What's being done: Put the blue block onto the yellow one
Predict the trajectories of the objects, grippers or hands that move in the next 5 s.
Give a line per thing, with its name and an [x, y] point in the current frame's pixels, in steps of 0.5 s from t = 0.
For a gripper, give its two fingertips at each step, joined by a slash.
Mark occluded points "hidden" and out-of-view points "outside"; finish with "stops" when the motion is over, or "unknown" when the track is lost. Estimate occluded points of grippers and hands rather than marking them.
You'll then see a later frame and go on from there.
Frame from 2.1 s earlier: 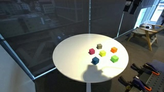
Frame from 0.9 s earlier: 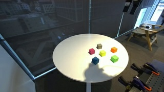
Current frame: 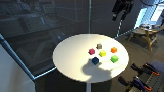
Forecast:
gripper: [122, 21]/[114, 22] [120, 28]/[112, 30] [116, 35]/[109, 37] [113, 39]/[106, 41] [113, 40]/[105, 42] [113, 40]/[105, 42] [111, 42]/[104, 44] [108, 46]/[101, 49] [105, 50]/[99, 53] [103, 51]/[97, 54] [102, 55]/[96, 58]

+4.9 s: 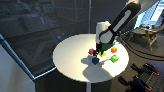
blue block: [96, 61] [96, 61] [96, 61] [96, 61] [96, 61] [97, 59] [97, 54] [99, 51] [101, 50] [103, 49] [105, 48]
gripper: [102, 54]/[96, 58] [100, 56]/[95, 60] [99, 57]/[94, 61] [99, 59]/[94, 62] [99, 60]/[96, 62] [100, 57]/[97, 60] [100, 53]/[96, 55] [102, 50]/[98, 52] [104, 49]/[100, 51] [107, 48]/[103, 50] [109, 47]/[104, 49]

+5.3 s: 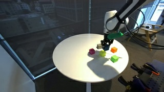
blue block: [106, 47] [107, 47] [107, 47] [106, 47] [105, 47] [104, 48] [104, 49] stops
gripper: [109, 47]/[104, 48] [109, 48]/[105, 49] [110, 48]/[106, 48] [109, 47]/[105, 48] [107, 47]/[103, 48] [107, 48]/[103, 49] [106, 49]/[102, 50] [106, 49]/[102, 50] [107, 48]/[101, 49] [108, 47]/[101, 49] [108, 44]/[101, 46]

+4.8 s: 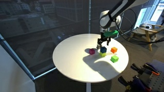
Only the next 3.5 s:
gripper: [108, 45]/[101, 47] [108, 43]/[101, 45] [108, 41]/[101, 44] [110, 40]/[103, 42] [114, 38]/[106, 40] [117, 35]/[109, 37] [117, 33]/[109, 35] [117, 34]/[110, 35]

